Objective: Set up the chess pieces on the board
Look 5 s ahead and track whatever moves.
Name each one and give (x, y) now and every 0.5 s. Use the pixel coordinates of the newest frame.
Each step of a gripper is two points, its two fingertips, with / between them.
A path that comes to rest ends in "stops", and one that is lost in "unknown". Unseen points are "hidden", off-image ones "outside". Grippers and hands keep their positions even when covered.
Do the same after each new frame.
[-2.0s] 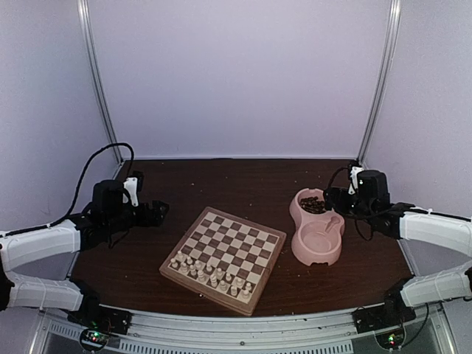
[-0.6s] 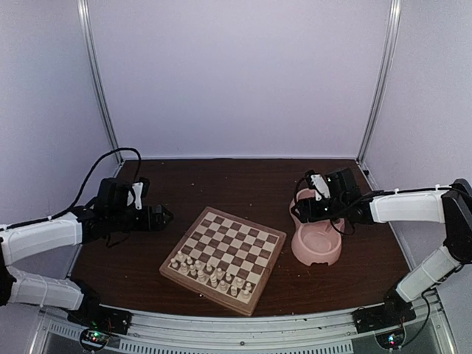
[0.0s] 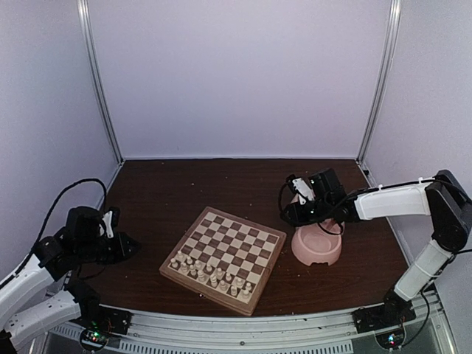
wooden chessboard with white pieces: (223, 257) (223, 257) (223, 257) (224, 256) (230, 251) (229, 243) (219, 236) stops
left gripper: (141, 246)/(139, 249) (146, 272)/(143, 275) (159, 284)/(155, 287) (166, 276)/(163, 279) (173, 258)/(171, 261) (178, 232)/(176, 235) (177, 216)/(174, 219) (165, 209)/(163, 212) (159, 206)/(157, 209) stops
right gripper: (280, 215)/(282, 218) (280, 221)/(282, 225) (281, 227)/(284, 230) (279, 232)/(282, 235) (278, 233)/(281, 236) (275, 236)/(278, 239) (269, 240)/(272, 243) (283, 222)/(286, 226) (290, 219)/(294, 225) (292, 229)/(297, 235) (294, 236)/(299, 242)

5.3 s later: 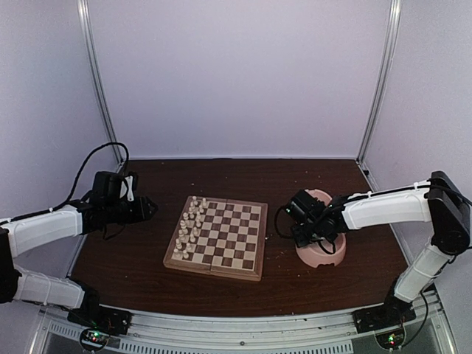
right gripper: (295, 241)/(300, 247) (294, 245)/(300, 250) (298, 250)/(304, 254) (310, 249)/(315, 252) (318, 228)/(325, 230) (315, 211)/(326, 215) (313, 216)/(324, 221) (313, 226)/(324, 231) (311, 225)/(321, 229) (312, 220)/(320, 223) (308, 210)/(313, 218)

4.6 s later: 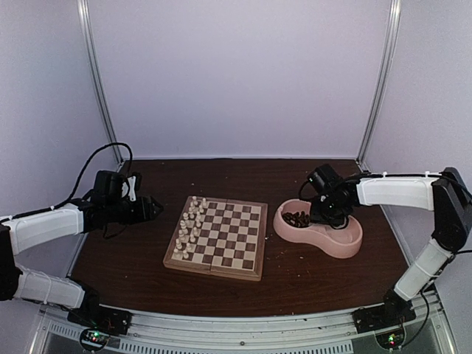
left gripper: (164, 207)/(162, 210) (166, 205)/(165, 208) (170, 204)/(169, 207) (169, 200)/(167, 203) stops
right gripper: (312, 220)/(320, 223) (308, 209)/(312, 217) (306, 204)/(310, 215) (295, 203)/(299, 215) (289, 212)/(297, 220) (288, 220)/(297, 224) (291, 219)/(297, 223) (294, 214)/(298, 218) (291, 218)/(297, 221) (292, 217)/(297, 221) (294, 211)/(296, 215)

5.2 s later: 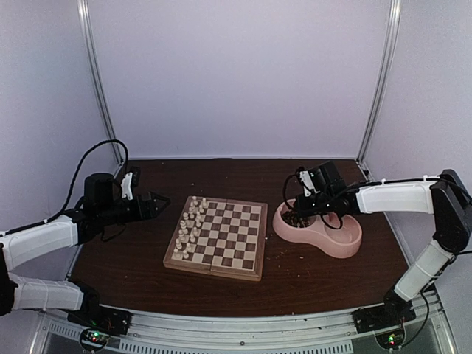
dark chess piece: (296, 216) (290, 210) (266, 218) (252, 233) (247, 238) (245, 239) (245, 240) (240, 234) (231, 224) (227, 221) (226, 220)
left gripper: (170, 200)/(170, 203) (184, 203)/(181, 207) (216, 227)/(216, 230) (235, 242)/(235, 245) (243, 239)/(243, 243) (246, 236)/(245, 240) (246, 237)/(246, 239) (242, 233)/(242, 236) (234, 225)/(234, 228) (230, 223)/(230, 226) (230, 220)/(230, 223)
right gripper: (294, 209)/(296, 213) (285, 199)/(287, 202) (259, 206)/(260, 209) (243, 219)/(244, 222) (236, 222)/(237, 225) (234, 223)/(235, 226) (234, 224)/(235, 227) (237, 221)/(236, 230) (238, 221)/(234, 231) (234, 225)/(231, 231) (232, 231)/(230, 235)

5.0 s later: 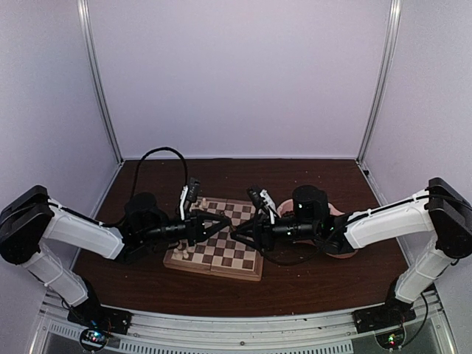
dark chess piece: (226, 220) (227, 221) (225, 221) (225, 222) (225, 224) (230, 232) (236, 240) (242, 250) (241, 255) stops
left gripper: (230, 220)/(230, 223) (231, 223)/(231, 226) (228, 220)/(228, 223) (225, 219)/(225, 222) (225, 219)/(225, 222) (231, 228)/(231, 231) (238, 236)/(237, 240) (246, 247)/(244, 251) (246, 252)/(243, 256) stops
right gripper: (232, 232)/(230, 235) (232, 232)/(231, 235) (230, 232)/(229, 236) (229, 234)/(229, 237) (232, 233)/(232, 236) (249, 222)/(249, 225) (266, 211)/(267, 214) (275, 209)/(276, 213) (279, 209)/(280, 212) stops

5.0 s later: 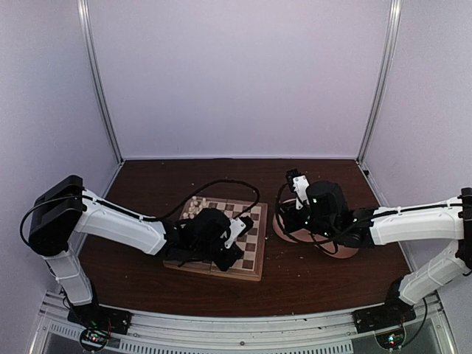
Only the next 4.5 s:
dark chess piece: hidden hidden hidden (263, 210) (243, 222) (234, 230) (233, 233) (232, 237) (229, 230) (233, 227)
left gripper: (244, 252)/(240, 258) (244, 250)/(237, 260) (243, 250)/(237, 259) (238, 244)/(236, 253) (223, 225)/(233, 237) (224, 226)/(233, 236) (227, 230)/(232, 236) (231, 234)/(231, 237) (229, 227)/(229, 230) (232, 223)/(232, 225)
right gripper: (279, 209)/(280, 212) (279, 209)/(280, 212) (274, 210)/(275, 214) (264, 215)/(266, 218) (244, 227)/(245, 230) (234, 235)/(235, 238) (232, 238)/(233, 241) (230, 241)/(231, 244) (237, 234)/(230, 246) (239, 226)/(231, 239)

